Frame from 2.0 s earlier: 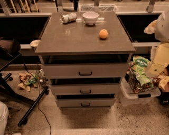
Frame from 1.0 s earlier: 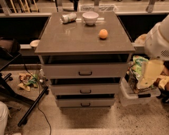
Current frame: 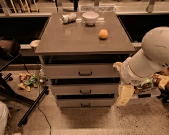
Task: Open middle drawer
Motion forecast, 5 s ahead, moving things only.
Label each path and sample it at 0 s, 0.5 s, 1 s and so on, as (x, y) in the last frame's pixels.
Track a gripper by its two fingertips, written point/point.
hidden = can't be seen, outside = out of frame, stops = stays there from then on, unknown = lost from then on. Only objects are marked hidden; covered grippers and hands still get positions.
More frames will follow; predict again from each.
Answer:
robot gripper: (114, 65)/(118, 105) (109, 73)/(115, 109) (103, 81)/(110, 113) (102, 81)/(108, 113) (97, 83)/(103, 112) (96, 84)/(101, 111) (95, 84)/(99, 109) (95, 83)/(98, 107) (96, 82)/(98, 104) (95, 81)/(97, 102) (95, 82)/(96, 100)

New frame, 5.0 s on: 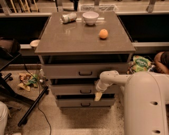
gray drawer with black handle: (85, 87) (85, 88) (86, 90) (86, 91) (86, 91) (86, 91) (86, 91) (86, 91) (86, 91) (86, 94) (86, 98)
robot gripper: (95, 82)/(96, 100) (95, 85)/(96, 96) (96, 88)/(96, 95) (96, 90)/(96, 96) (96, 90)/(96, 96) (96, 88)/(96, 98) (96, 83)/(97, 102) (97, 84)/(98, 106) (98, 88)/(99, 111) (99, 98)/(100, 111) (101, 105)/(101, 110)

